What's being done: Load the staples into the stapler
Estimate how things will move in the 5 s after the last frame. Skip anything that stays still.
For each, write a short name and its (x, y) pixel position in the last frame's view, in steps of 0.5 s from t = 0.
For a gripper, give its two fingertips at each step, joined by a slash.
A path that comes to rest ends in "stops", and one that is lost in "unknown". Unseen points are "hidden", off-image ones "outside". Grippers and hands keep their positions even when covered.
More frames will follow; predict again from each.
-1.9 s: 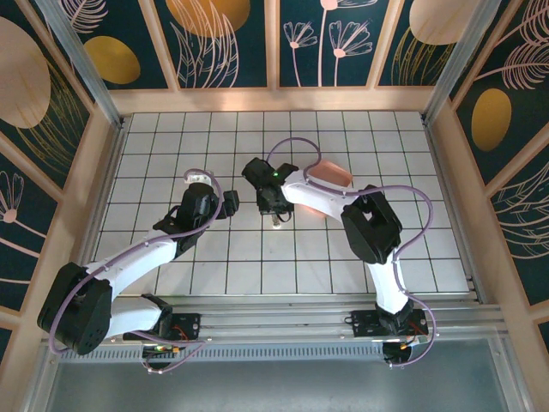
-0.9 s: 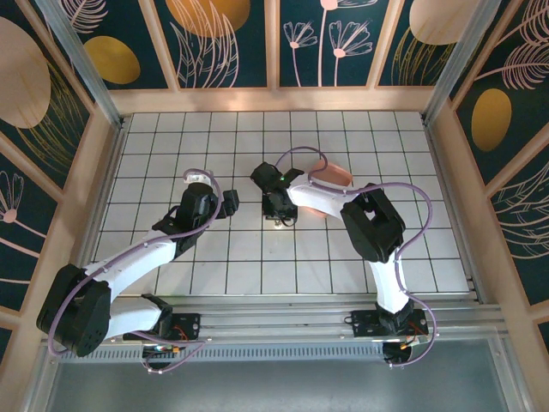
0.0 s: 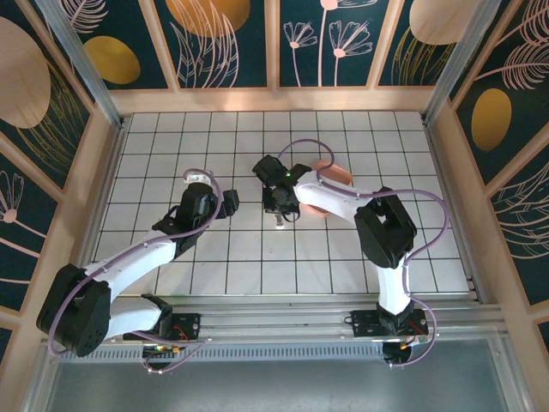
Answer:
robot's left gripper: (204, 195)/(231, 192) (204, 195)/(231, 192) (204, 195)/(231, 193) (204, 195)/(231, 193) (204, 195)/(231, 192) (205, 194)/(231, 192) (205, 194)/(231, 192) (205, 194)/(232, 192) (205, 194)/(232, 192) (206, 194)/(233, 192) (235, 173)/(258, 184)
robot's right gripper: (273, 208)/(279, 208) (273, 213)/(282, 214) (278, 215)/(280, 215) (279, 213)/(285, 214) (278, 214)/(285, 215) (278, 217)/(284, 218) (278, 217)/(280, 217) (276, 209)/(283, 211) (277, 216)/(282, 217) (280, 218)/(281, 218) (285, 198)/(288, 197)

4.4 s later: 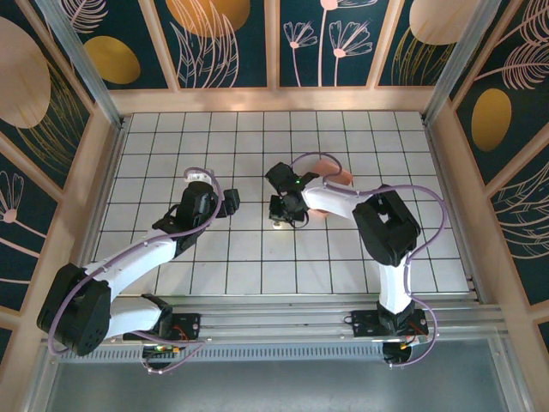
pink plastic tray: (324, 188) (324, 188) (324, 188) (324, 187) (329, 174) (332, 168) stops
small gray staple strip: hidden hidden (295, 212) (295, 212) (295, 212) (295, 212) (295, 212) (295, 212) (295, 210) (292, 202) (289, 194)
robot's left gripper: (205, 194)/(232, 192) (232, 179)/(256, 188) (251, 180)/(272, 188) (253, 188)/(275, 192) (233, 195)/(256, 193) (226, 190)/(248, 187) (223, 189)/(244, 194) (228, 191)/(246, 197) (230, 189)/(247, 196) (232, 183)/(248, 192) (246, 167)/(256, 185)
robot's right gripper: (279, 218)/(280, 218) (283, 201)/(285, 201) (293, 202)/(301, 203) (299, 210)/(308, 213) (300, 208)/(311, 207) (303, 197)/(313, 192) (301, 210)/(303, 199) (295, 217)/(294, 206) (296, 216)/(295, 211) (296, 211)/(296, 209) (286, 192)/(287, 191)

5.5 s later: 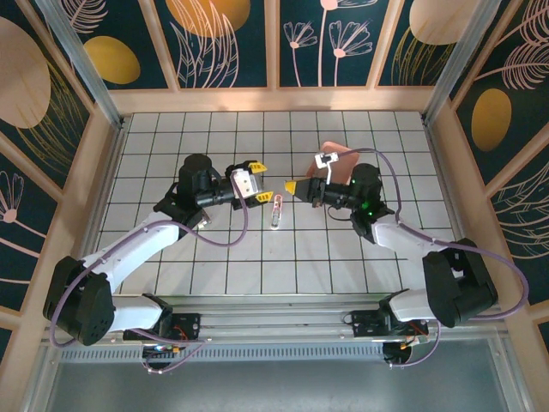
robot's left gripper: (266, 170)/(272, 191) (274, 172)/(278, 192) (275, 174)/(278, 190) (275, 176)/(278, 189) (276, 178)/(277, 187) (277, 178)/(279, 185) (290, 198)/(292, 203) (305, 228)/(308, 233) (304, 238)/(309, 244) (303, 232)/(313, 244) (264, 187)/(284, 194)
robot's right gripper: (287, 185)/(288, 185) (281, 183)/(281, 183) (278, 182)/(278, 182) (277, 183)/(277, 183) (277, 182)/(277, 182) (283, 182)/(284, 182) (329, 184)/(335, 189) (350, 207)/(357, 213) (356, 211)/(362, 217) (355, 214)/(363, 219) (325, 220)/(336, 222)

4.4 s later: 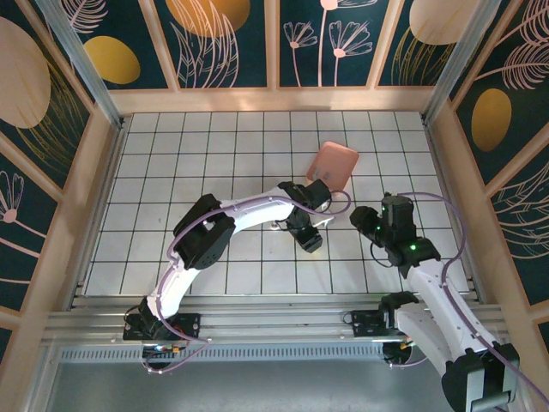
robot's left gripper: (303, 236)/(312, 247) (276, 191)/(295, 201) (236, 200)/(256, 198) (237, 196)/(257, 193) (238, 198)/(257, 195) (240, 202)/(259, 198) (256, 211)/(271, 207) (267, 224)/(281, 221) (273, 224)/(287, 221) (278, 223)/(291, 220) (243, 196)/(263, 194)
robot's right gripper: (355, 214)/(362, 220) (336, 219)/(346, 222) (304, 230)/(314, 228) (302, 237)/(311, 234) (304, 239)/(312, 236) (307, 238)/(311, 237) (310, 227)/(314, 227) (311, 220)/(315, 220) (312, 218)/(316, 218) (311, 218)/(315, 218) (293, 207)/(297, 206)

